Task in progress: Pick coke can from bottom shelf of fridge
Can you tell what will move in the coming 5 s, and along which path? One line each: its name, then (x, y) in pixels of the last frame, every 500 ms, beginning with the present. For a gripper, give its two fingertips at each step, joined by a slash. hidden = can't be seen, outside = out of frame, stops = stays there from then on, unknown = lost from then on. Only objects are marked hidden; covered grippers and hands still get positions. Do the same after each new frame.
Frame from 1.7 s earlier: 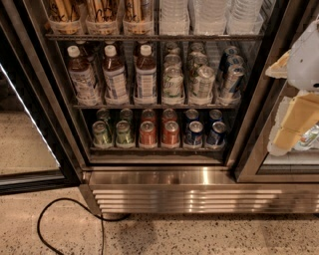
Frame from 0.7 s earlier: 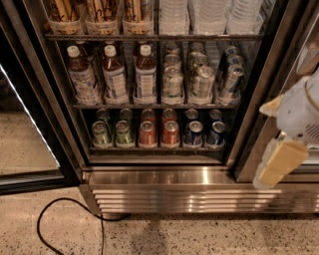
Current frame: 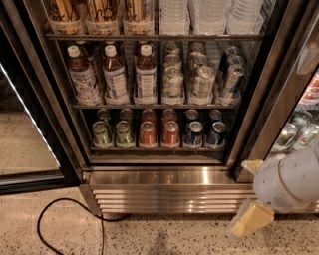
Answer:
yellow-fingered robot gripper: (231, 235)/(242, 164) (208, 250)/(230, 181) (191, 247)/(222, 184) (175, 235)/(215, 180) (166, 232)/(209, 181) (158, 232)/(202, 187) (144, 232)/(188, 191) (134, 227)/(178, 188) (133, 214)/(177, 179) (135, 208)/(178, 178) (135, 206)/(178, 178)

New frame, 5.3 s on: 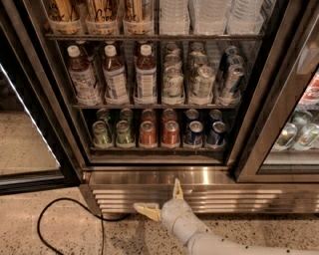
yellow-fingered robot gripper: (134, 206)/(177, 179) (132, 193)/(175, 170) (134, 179)/(167, 162) (131, 177)/(168, 162) (131, 171)/(169, 158) (132, 163)/(168, 154) (135, 155)/(165, 149) (137, 151)/(166, 145) (137, 146)/(166, 141) (139, 143)/(166, 138) (138, 139)/(162, 134)

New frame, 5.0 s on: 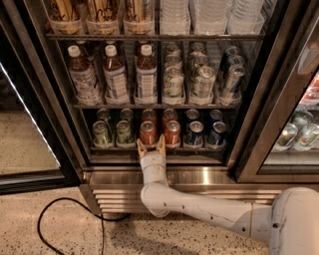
red coke can: (148, 133) (148, 133) (148, 133) (148, 133) (148, 133) (148, 133) (150, 135) (151, 138) (153, 142) (154, 148) (155, 158)
yellow-fingered robot gripper: (138, 139)/(162, 134) (137, 136)/(161, 131) (135, 133)/(160, 128) (135, 132)/(159, 127) (135, 131)/(159, 126) (136, 131)/(159, 127) (138, 133)/(160, 129) (138, 134)/(160, 129) (138, 140)/(160, 131) (137, 149)/(158, 135) (137, 163)/(158, 144)

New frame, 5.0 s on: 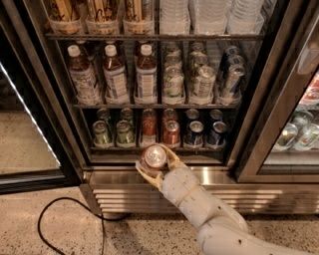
red coke can: (155, 158) (156, 169) (164, 176) (183, 172) (203, 164) (204, 155) (206, 129) (187, 115) (192, 120) (209, 121) (225, 115)
yellow-fingered robot gripper: (137, 163)/(158, 144) (140, 177)/(162, 155) (146, 183)/(169, 159) (162, 175)/(188, 155) (180, 163)/(209, 145) (181, 156)/(210, 137) (182, 135)/(215, 112) (164, 125)/(198, 99) (169, 131)/(201, 101) (183, 135)/(215, 99) (196, 131)/(229, 92)

